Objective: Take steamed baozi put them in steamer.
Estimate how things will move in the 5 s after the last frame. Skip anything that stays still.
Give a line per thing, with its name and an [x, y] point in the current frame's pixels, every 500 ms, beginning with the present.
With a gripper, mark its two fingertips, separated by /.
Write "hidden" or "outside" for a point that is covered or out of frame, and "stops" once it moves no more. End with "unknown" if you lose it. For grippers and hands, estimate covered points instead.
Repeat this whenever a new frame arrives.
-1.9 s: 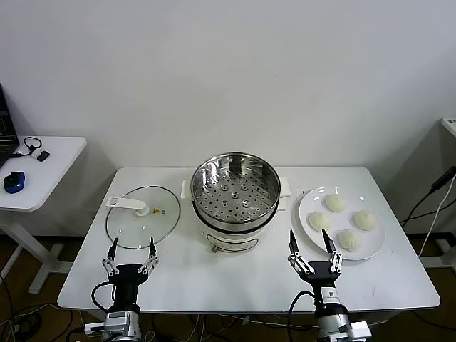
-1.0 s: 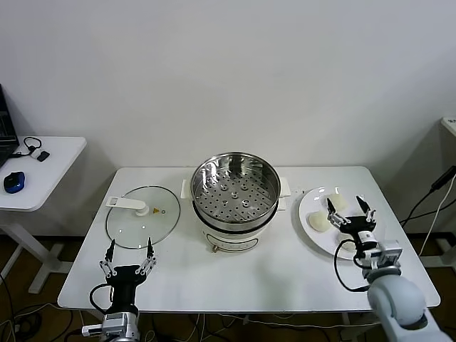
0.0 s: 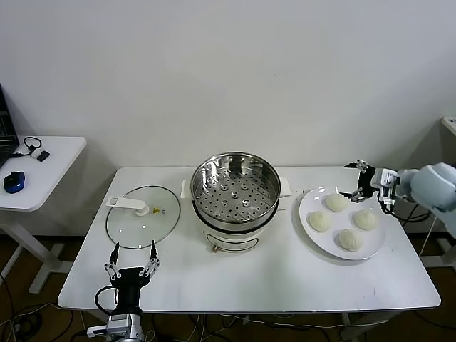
white baozi: [336, 202] [336, 202] [336, 202] [336, 202] [334, 202] [333, 202] [334, 202] [334, 202] [331, 182] [291, 167] [256, 162]
robot's right gripper: [345, 168]/[341, 194] [349, 182]/[355, 207] [346, 181]/[353, 204] [339, 189]/[345, 210] [336, 190]/[340, 211] [333, 191]/[337, 211] [334, 193]/[338, 213] [334, 195]/[337, 210] [325, 174]/[331, 190] [283, 154]/[297, 168] [242, 158]/[260, 168]

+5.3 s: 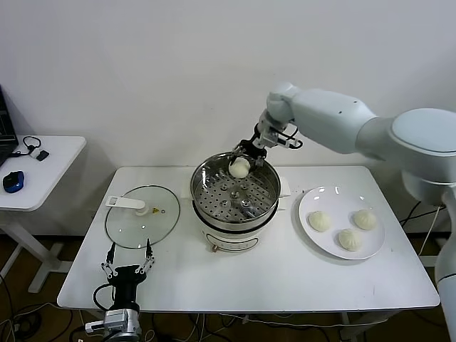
white baozi: [239, 167] [234, 171] [232, 176] stops
robot's right gripper: [230, 165]/[247, 174] [224, 168]/[241, 177] [223, 170]/[242, 180] [226, 163]/[249, 174] [244, 156]/[267, 171] [290, 158]/[306, 178] [315, 179]/[322, 201] [318, 200]/[324, 221] [318, 209]/[323, 230] [319, 211]/[323, 232] [318, 213]/[322, 229]

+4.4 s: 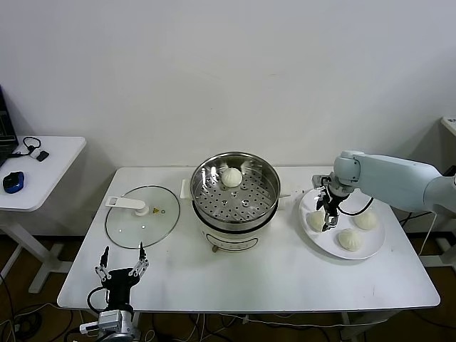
white baozi: [318, 221] [318, 218] [318, 215] [302, 188] [264, 178] [231, 185] [215, 190] stops
robot's left gripper: [108, 243]/[141, 239] [107, 242]/[141, 238] [109, 239]/[143, 235] [116, 237]/[149, 234] [114, 234]/[149, 232] [111, 232]/[146, 230] [110, 231]/[145, 228] [109, 231]/[144, 229] [110, 231]/[146, 229] [110, 233]/[146, 231] [110, 238]/[146, 235]
robot's right gripper: [319, 211]/[323, 232] [318, 213]/[322, 230] [319, 206]/[323, 222] [300, 181]/[305, 198] [263, 171]/[269, 189] [228, 178]/[233, 195] [213, 183]/[217, 199] [211, 179]/[216, 201] [241, 156]/[248, 178] [303, 162]/[314, 185] [339, 197]/[352, 221]

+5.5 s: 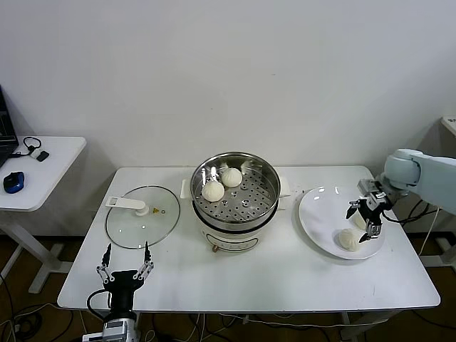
white baozi: [350, 239] [350, 239] [350, 239] [347, 232] [327, 207] [286, 185] [254, 189] [241, 203] [236, 209] stops
robot's right gripper: [348, 220]/[360, 244] [348, 228]/[359, 252] [347, 231]/[356, 252] [347, 230]/[354, 246] [325, 198]/[336, 214] [277, 176]/[294, 191] [242, 185]/[262, 194] [230, 201]/[251, 207] [227, 205]/[249, 210] [225, 197]/[252, 205] [261, 173]/[285, 189]

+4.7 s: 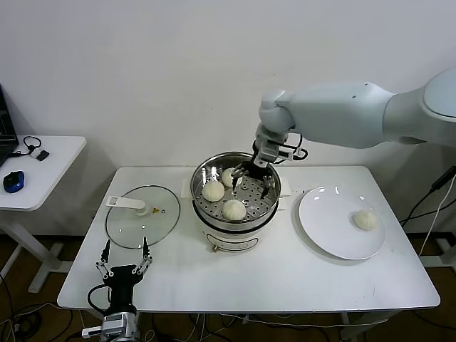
white baozi: [366, 219] [366, 219] [366, 219] [366, 219] [366, 219] [365, 219] [364, 219] [366, 216] [354, 195] [323, 186] [288, 180]
robot's left gripper: [109, 236]/[145, 233] [111, 237]/[146, 235] [111, 241]/[147, 239] [111, 247]/[145, 245] [112, 249]/[147, 247] [113, 249]/[147, 248] [114, 249]/[148, 247] [113, 249]/[147, 247] [112, 244]/[147, 242] [116, 240]/[151, 238] [113, 239]/[149, 237]
robot's right gripper: [234, 190]/[261, 200] [285, 169]/[305, 188] [333, 182]/[349, 204] [352, 196]/[366, 217] [362, 207]/[374, 228] [362, 209]/[373, 231] [361, 209]/[370, 230] [364, 209]/[372, 226] [353, 191]/[361, 207] [315, 160]/[323, 178] [275, 155]/[282, 174]

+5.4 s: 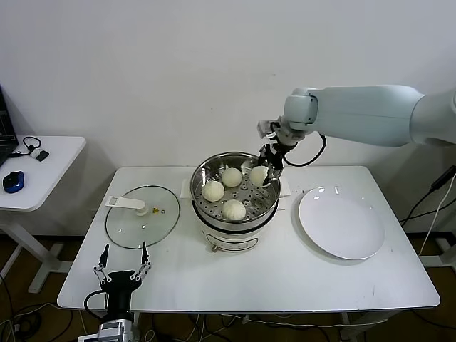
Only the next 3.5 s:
white baozi: [261, 176] [259, 185] [257, 191] stops
robot's right gripper: [260, 168]/[265, 186] [257, 182]/[262, 200] [256, 176]/[261, 198] [264, 157]/[267, 181] [273, 144]/[264, 169] [261, 133]/[239, 155] [315, 146]/[284, 153] [347, 219]/[314, 216]

